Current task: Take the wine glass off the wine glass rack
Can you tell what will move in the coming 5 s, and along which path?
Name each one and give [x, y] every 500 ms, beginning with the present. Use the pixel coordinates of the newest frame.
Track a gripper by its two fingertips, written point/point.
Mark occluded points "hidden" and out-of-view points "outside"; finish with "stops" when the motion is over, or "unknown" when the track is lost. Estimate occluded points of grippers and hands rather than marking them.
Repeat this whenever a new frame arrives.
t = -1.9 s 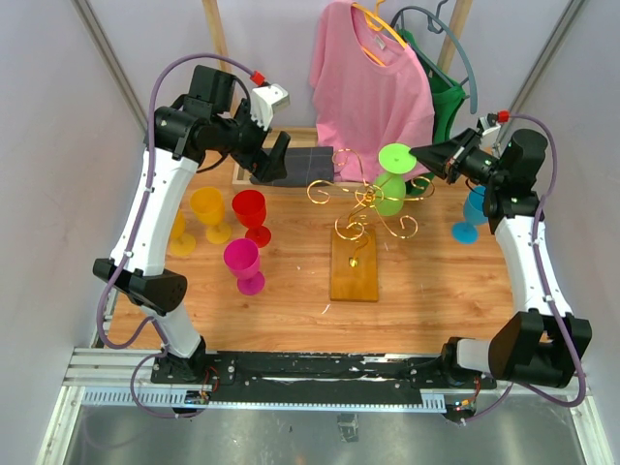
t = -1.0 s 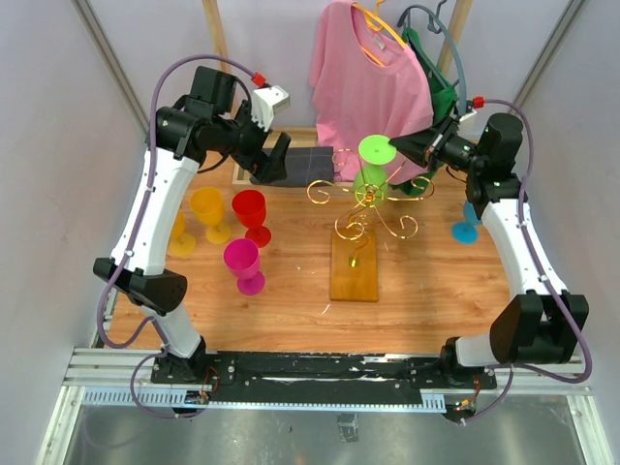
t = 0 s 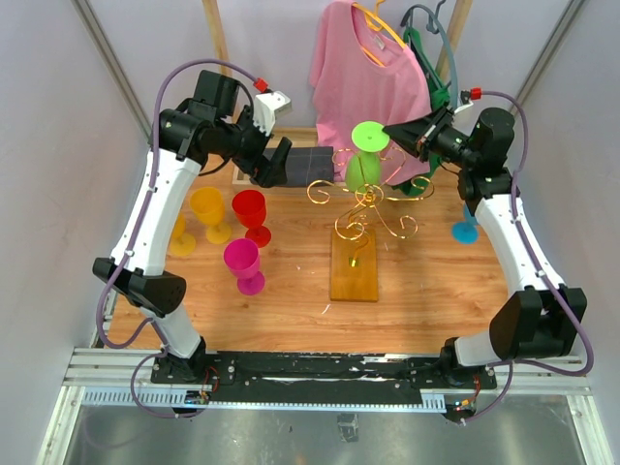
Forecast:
green wine glass: [365, 157] [368, 149] [370, 137] [373, 120] [377, 104] [387, 102] [395, 100] [403, 88] [396, 68] [384, 61] [373, 60]
robot's left gripper: [263, 158]/[287, 180] [262, 157]/[286, 180] [261, 157]/[285, 180] [261, 157]/[285, 180] [256, 141]/[284, 162] [246, 97]/[281, 120] [286, 91]/[308, 113] [305, 83]/[312, 96] [319, 76]/[320, 51] [335, 70]/[330, 35] [335, 64]/[325, 25]
robot's right gripper: [384, 130]/[384, 130] [388, 126]/[388, 126] [394, 114]/[394, 115] [404, 101]/[403, 101] [413, 92]/[413, 92] [430, 86]/[429, 86] [452, 95]/[451, 94] [465, 91]/[464, 91] [453, 73]/[452, 73] [436, 70]/[436, 70] [420, 73]/[420, 72]

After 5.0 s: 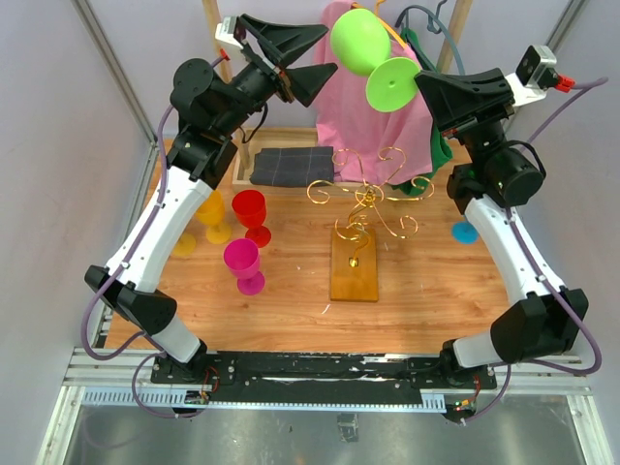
green wine glass: [374, 59] [359, 60] [347, 64] [346, 76] [345, 81] [345, 81] [278, 94] [221, 140] [193, 190] [188, 213] [191, 227]
robot's left gripper: [335, 64]/[325, 26] [338, 71]/[329, 31] [340, 73]/[332, 33] [341, 75]/[335, 36] [341, 71]/[336, 43] [340, 67]/[335, 41] [257, 55]/[264, 42] [199, 116]/[224, 117] [164, 168]/[195, 171] [167, 195]/[197, 196] [171, 211]/[200, 212]
robot's right gripper: [420, 73]/[419, 72] [402, 74]/[402, 74] [385, 83]/[385, 82] [384, 98]/[384, 97] [383, 106]/[383, 104] [387, 119]/[375, 96] [423, 143]/[426, 107] [429, 169]/[450, 137] [421, 165]/[443, 138] [418, 164]/[440, 138] [406, 153]/[426, 134]

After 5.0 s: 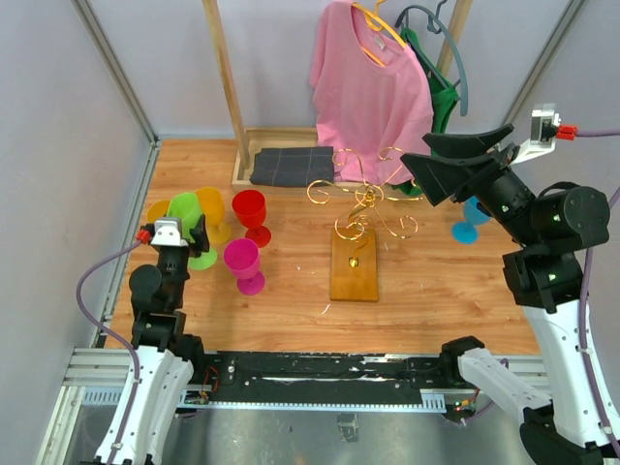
green wine glass: [192, 228] [200, 239] [203, 244] [206, 246] [209, 249] [211, 252] [211, 256] [212, 257] [212, 260] [211, 266] [209, 267]
robot's left gripper: [172, 212]/[201, 213] [183, 222]/[211, 226] [188, 230]/[215, 234] [188, 228]/[215, 233] [194, 233]/[220, 239] [196, 236]/[224, 243] [195, 238]/[225, 245] [195, 240]/[226, 247] stops
robot's right gripper: [406, 152]/[426, 134] [405, 151]/[425, 134] [405, 145]/[424, 130] [403, 141]/[421, 128] [405, 138]/[424, 125] stops

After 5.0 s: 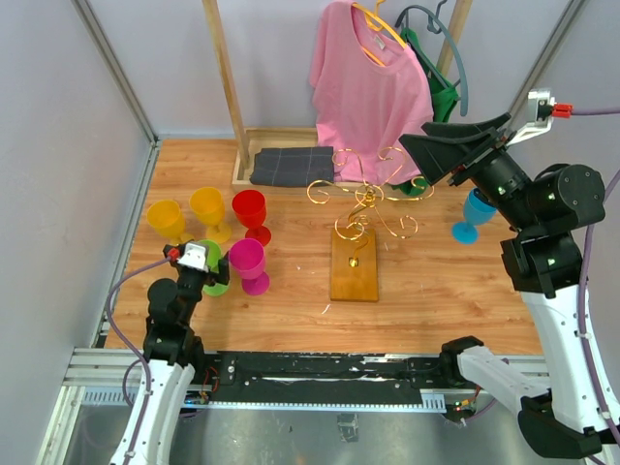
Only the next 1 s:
robot's left gripper: [193, 241]/[228, 250] [186, 236]/[222, 245] [175, 231]/[214, 240]

